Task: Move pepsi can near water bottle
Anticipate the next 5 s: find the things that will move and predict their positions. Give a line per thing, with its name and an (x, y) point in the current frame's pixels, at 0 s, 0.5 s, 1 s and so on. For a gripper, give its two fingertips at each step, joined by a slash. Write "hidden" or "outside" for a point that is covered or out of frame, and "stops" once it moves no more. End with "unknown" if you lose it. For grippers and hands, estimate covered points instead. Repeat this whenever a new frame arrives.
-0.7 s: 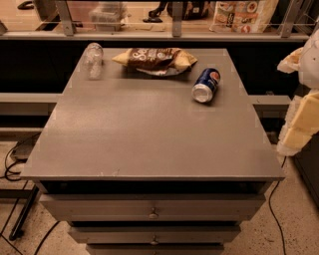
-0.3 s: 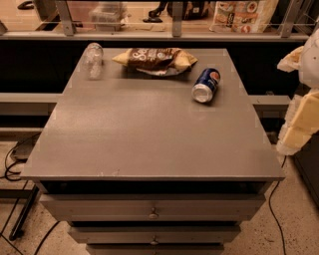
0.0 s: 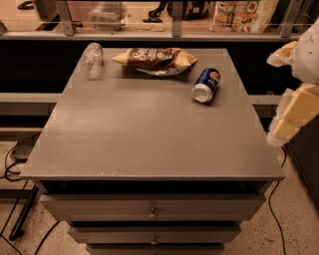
blue Pepsi can: (206, 85) (206, 85) (206, 85) (206, 85) (206, 85) (206, 85) (206, 85) (205, 85) (202, 84) (196, 68) (187, 50)
robot gripper: (272, 142)/(268, 61) (239, 113)/(239, 44) (222, 102)/(227, 39) (212, 99)/(224, 40) (202, 97)/(220, 41) (197, 96)/(220, 50) (195, 97)/(219, 59) (194, 98)/(215, 66) (192, 98)/(206, 71) (188, 86)/(201, 55) (179, 72)/(192, 35)

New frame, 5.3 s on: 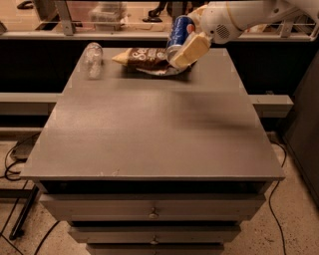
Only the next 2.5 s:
blue Pepsi can: (180, 39) (156, 47) (133, 56) (111, 65) (103, 72) (100, 76)
robot gripper: (173, 63)/(185, 22) (151, 70)/(160, 31) (129, 77)/(134, 40) (109, 85)/(112, 49) (100, 90)/(104, 57) (97, 94)/(102, 61)

